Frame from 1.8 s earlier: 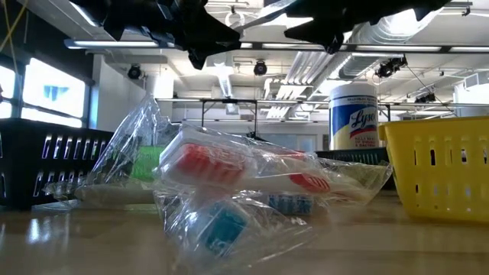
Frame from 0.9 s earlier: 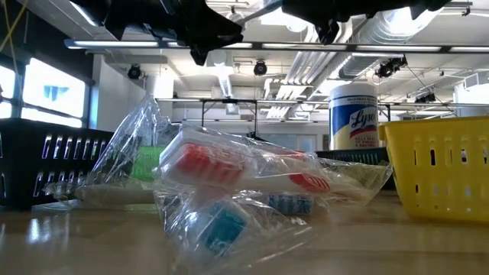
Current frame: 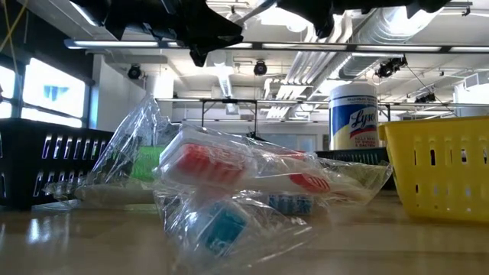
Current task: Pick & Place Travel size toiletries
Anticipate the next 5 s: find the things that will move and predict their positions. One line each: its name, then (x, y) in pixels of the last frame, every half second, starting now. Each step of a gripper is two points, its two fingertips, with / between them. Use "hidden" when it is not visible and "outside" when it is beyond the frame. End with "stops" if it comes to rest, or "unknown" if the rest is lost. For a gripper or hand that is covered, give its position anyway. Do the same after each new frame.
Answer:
plastic-wrapped blue toothbrush: (274, 2) (274, 3) (275, 4) (275, 4) (275, 4) (275, 5) (275, 6) (288, 11) (299, 14) (354, 20) (444, 30)
robot's left gripper: (244, 39)/(243, 32) (244, 35)/(244, 29) (244, 35)/(244, 29) (244, 36)/(244, 29) (244, 37)/(244, 30) (241, 34)/(240, 18) (213, 31)/(212, 16) (213, 37)/(212, 23) (218, 38)/(217, 23) (225, 32)/(223, 17) (224, 34)/(222, 18)
robot's right gripper: outside/(279, 3) outside/(273, 11) outside/(273, 0) outside outside outside outside outside (300, 2)/(299, 3) outside (427, 13)/(426, 15)

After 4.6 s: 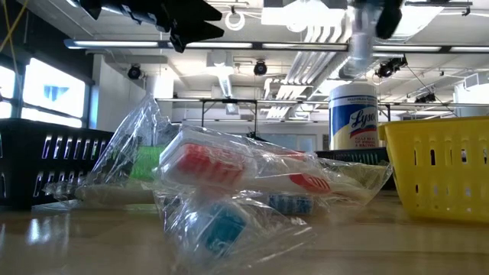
plastic-wrapped blue toothbrush: (366, 21) (463, 32) (452, 75) (441, 117) (434, 143) stops
robot's left gripper: (225, 32)/(223, 17) (224, 34)/(222, 18) (224, 34)/(222, 18) (224, 34)/(222, 18) (224, 34)/(222, 18) (224, 34)/(222, 18) (228, 51)/(229, 42) (227, 64)/(227, 64) (211, 71)/(211, 71) (192, 80)/(192, 80) (196, 73)/(196, 72)
robot's right gripper: (360, 2)/(359, 3) (438, 19)/(437, 21) (482, 71)/(480, 72) (474, 76)/(449, 98) (403, 41)/(387, 66) (340, 46)/(337, 50) (321, 62)/(321, 63) (301, 68)/(301, 68) (308, 58)/(308, 58) (320, 57)/(320, 58) (335, 35)/(335, 35)

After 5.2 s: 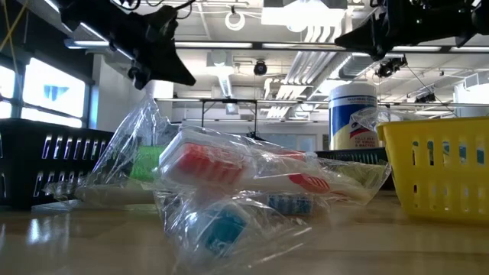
robot's left gripper: (195, 83)/(195, 83) (185, 109)/(185, 109) (189, 114)/(189, 114) (184, 117)/(194, 110) (187, 121)/(205, 110) (186, 160)/(206, 152) (186, 170)/(206, 163) (187, 170)/(204, 165) (190, 169)/(199, 166) (196, 165)/(196, 165) (208, 123)/(208, 123)
robot's right gripper: (336, 42)/(336, 42) (336, 51)/(336, 51) (337, 57)/(337, 57) stops

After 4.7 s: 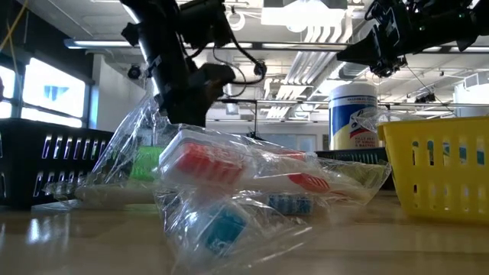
small dark toiletry item: hidden (196, 115) (161, 101) (107, 125) (94, 129) (93, 126) hidden hidden hidden hidden hidden
robot's left gripper: (201, 154)/(202, 154) (190, 107)/(190, 107) (147, 89)/(148, 89) (95, 119)/(95, 119) (86, 127)/(87, 127) (95, 118)/(95, 118) (101, 117)/(98, 118) (113, 119)/(111, 119) (205, 88)/(205, 88) (240, 71)/(240, 71) (226, 89)/(225, 88)

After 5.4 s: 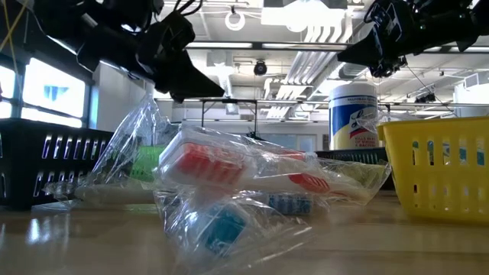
robot's left gripper: (225, 93)/(225, 93) (235, 109)/(235, 109) (252, 99)/(252, 99) (255, 97)/(253, 96) (255, 111)/(251, 111) (253, 117)/(247, 116) (244, 171)/(236, 176) (239, 186)/(232, 191) stops

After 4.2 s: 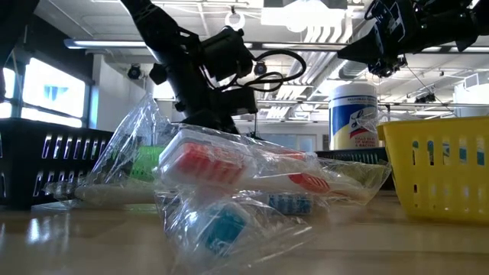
small green bottle: hidden hidden hidden hidden hidden hidden (239, 127) (243, 101) (239, 78) (236, 68) (237, 63)
robot's left gripper: (239, 187)/(231, 192) (238, 189)/(233, 192) (238, 189)/(235, 191) (239, 189)/(235, 191) (243, 186)/(240, 187) (243, 185)/(240, 187) (242, 149)/(239, 148) (248, 94)/(247, 88) (247, 82)/(246, 73) (246, 74)/(244, 65) (246, 69)/(246, 60)
robot's right gripper: (338, 55)/(338, 55) (338, 55)/(338, 55) (338, 55)/(338, 55) (338, 55)/(338, 55) (338, 55)/(338, 55) (338, 55)/(338, 55) (338, 55)/(338, 55) (337, 43)/(337, 43) (327, 52)/(327, 52) (299, 53)/(299, 53) (292, 44)/(292, 44)

